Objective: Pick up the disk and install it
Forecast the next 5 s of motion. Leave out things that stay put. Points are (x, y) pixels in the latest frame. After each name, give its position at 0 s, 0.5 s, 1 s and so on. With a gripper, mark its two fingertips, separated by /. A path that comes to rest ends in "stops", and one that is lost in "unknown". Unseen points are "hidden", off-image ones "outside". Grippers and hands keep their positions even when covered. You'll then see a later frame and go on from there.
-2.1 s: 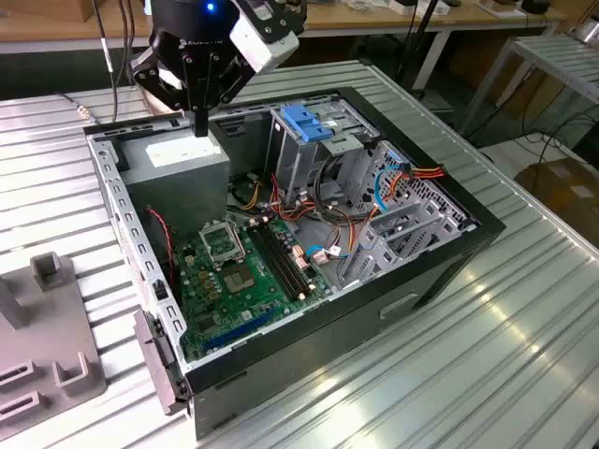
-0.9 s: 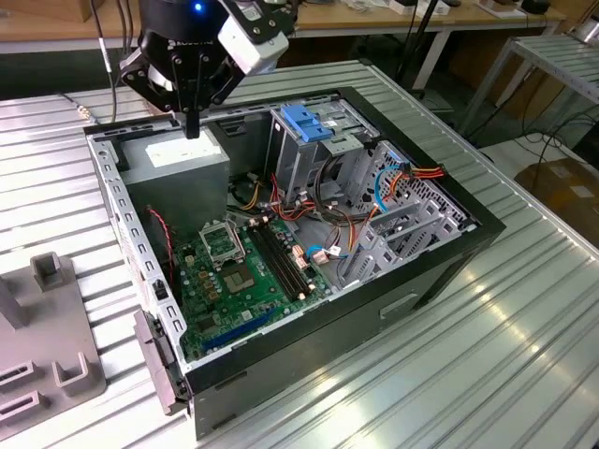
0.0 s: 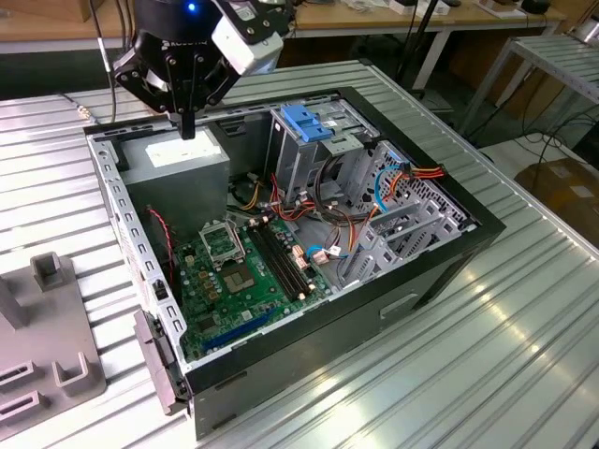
gripper: (188, 137)/(188, 137) (184, 137)/(184, 137) (182, 138)/(182, 138) (179, 139)/(178, 139) (176, 139)/(176, 139) (173, 140)/(173, 140) (170, 140)/(170, 140) (166, 141)/(166, 141) (163, 142)/(163, 142) (159, 143)/(159, 143) (156, 143)/(156, 143)

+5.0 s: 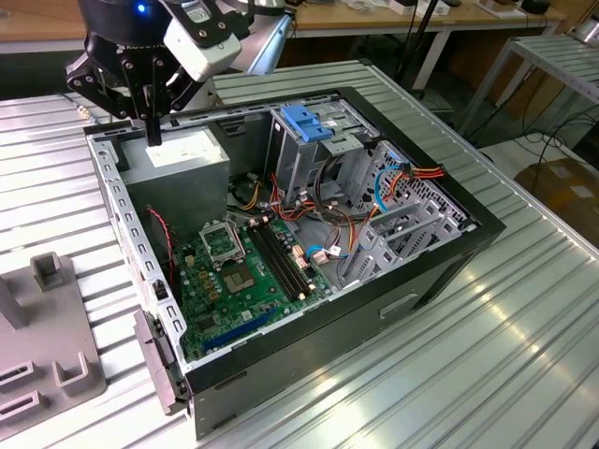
gripper: (156, 143)/(156, 143) (152, 144)/(152, 144) (148, 145)/(148, 145) (143, 146)/(142, 146) (138, 147)/(138, 147) (134, 148)/(134, 148) (129, 149)/(128, 149) (123, 150)/(123, 150) (117, 151)/(117, 151) (111, 153)/(111, 153) (105, 154)/(105, 154)

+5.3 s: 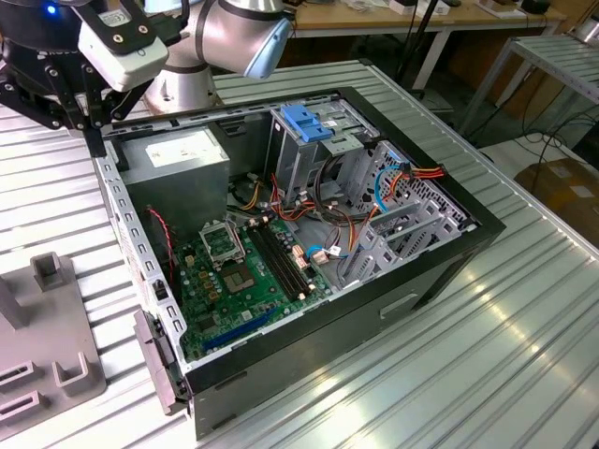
gripper: (101, 155)/(101, 155) (93, 156)/(93, 156) (76, 160)/(75, 160) (53, 163)/(53, 164) (28, 167)/(27, 167) (7, 170)/(7, 170) outside outside outside outside outside

